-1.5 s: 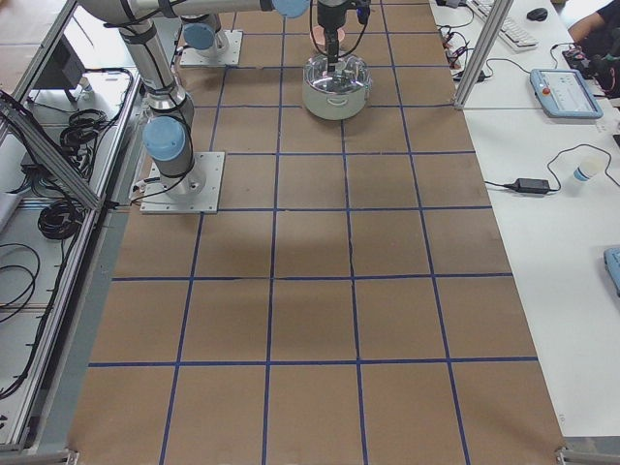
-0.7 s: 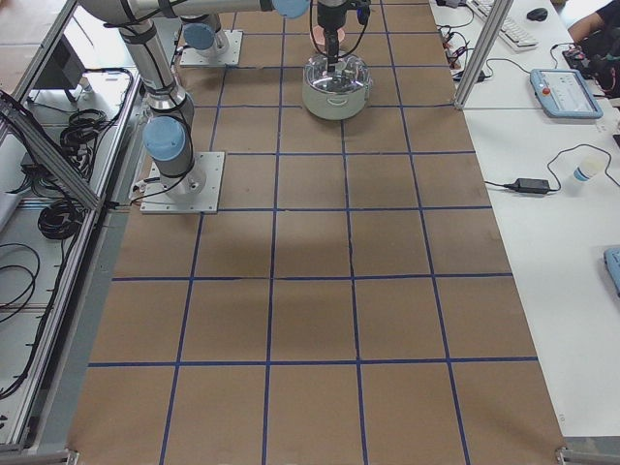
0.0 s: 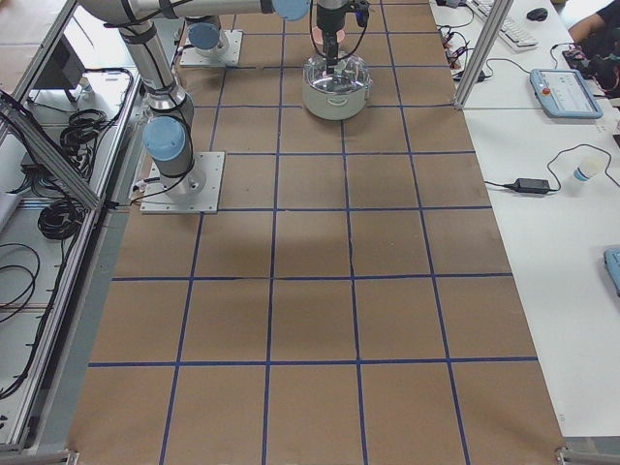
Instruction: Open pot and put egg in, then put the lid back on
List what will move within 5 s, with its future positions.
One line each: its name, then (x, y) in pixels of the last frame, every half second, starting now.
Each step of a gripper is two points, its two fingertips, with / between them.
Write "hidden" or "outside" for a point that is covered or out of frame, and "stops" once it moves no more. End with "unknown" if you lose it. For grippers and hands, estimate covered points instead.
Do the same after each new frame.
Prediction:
robot's left gripper: outside outside outside/(320, 3) (323, 2)/(324, 13) (326, 10)/(326, 21) (326, 15)/(325, 26) (329, 21)/(327, 32) (329, 23)/(327, 34) (328, 25)/(327, 36) (330, 29)/(328, 39) (330, 31)/(328, 42)
robot's right gripper: (327, 53)/(331, 72) (332, 54)/(336, 73) (342, 48)/(347, 65) (339, 47)/(342, 63) (336, 52)/(339, 68) (337, 55)/(340, 70) (336, 59)/(338, 68) (337, 58)/(339, 67) (338, 43)/(339, 52) (335, 57)/(334, 68) (333, 62)/(332, 72)

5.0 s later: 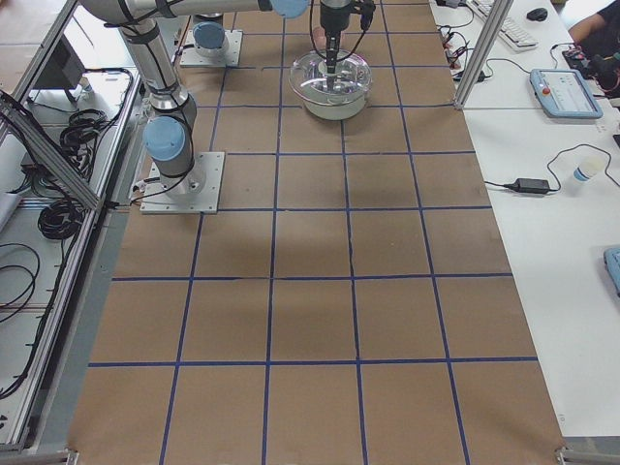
robot's left gripper: (330, 31)/(328, 42) (330, 33)/(329, 43) (331, 36)/(329, 47) (331, 38)/(330, 49) (331, 39)/(330, 49) (331, 43)/(331, 48) (331, 42)/(331, 48) (334, 38)/(334, 44) (337, 25)/(337, 31) (341, 14)/(342, 20) (346, 30)/(348, 36)

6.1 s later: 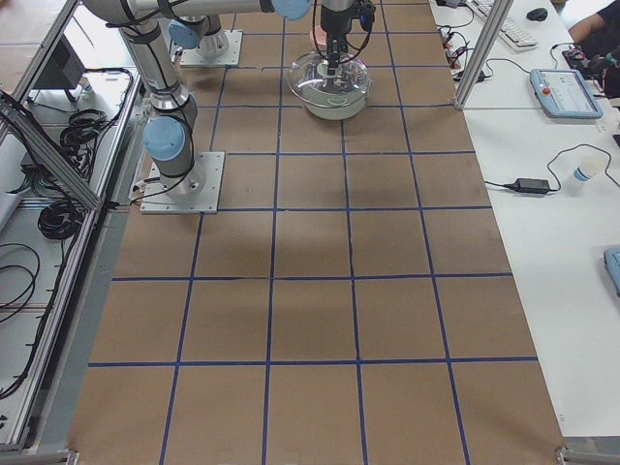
glass pot lid: (328, 78) (328, 78) (329, 79) (331, 79) (333, 80) (337, 77) (345, 65) (341, 63) (339, 65) stops
robot's left gripper: (340, 57)/(342, 64) (340, 62)/(341, 70) (341, 64)/(341, 72) (340, 64)/(341, 74) (344, 51)/(346, 68) (348, 35)/(351, 51) (341, 3)/(345, 17) outside outside stops
robot's right gripper: (331, 63)/(332, 74) (331, 63)/(332, 74) (331, 63)/(332, 74) (331, 64)/(332, 75) (332, 64)/(333, 74) (340, 64)/(342, 74) (348, 51)/(349, 60) (344, 47)/(344, 56) (340, 50)/(341, 58) (338, 57)/(339, 65) (338, 58)/(339, 66)

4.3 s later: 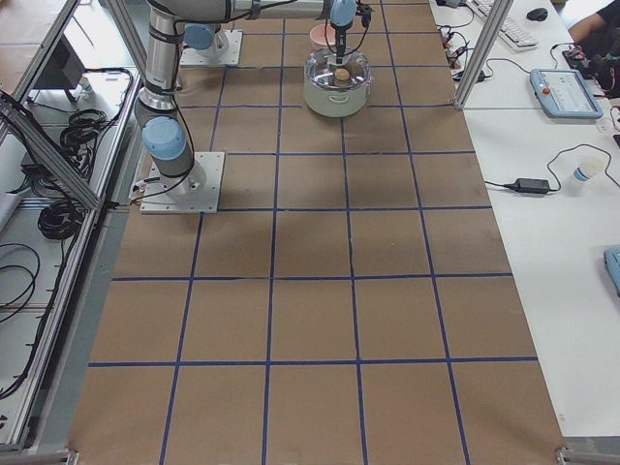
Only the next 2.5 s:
robot's right gripper: (339, 55)/(339, 63) (338, 58)/(339, 66) (338, 57)/(339, 66) (340, 41)/(339, 56) (338, 42)/(337, 60) (337, 47)/(336, 66)

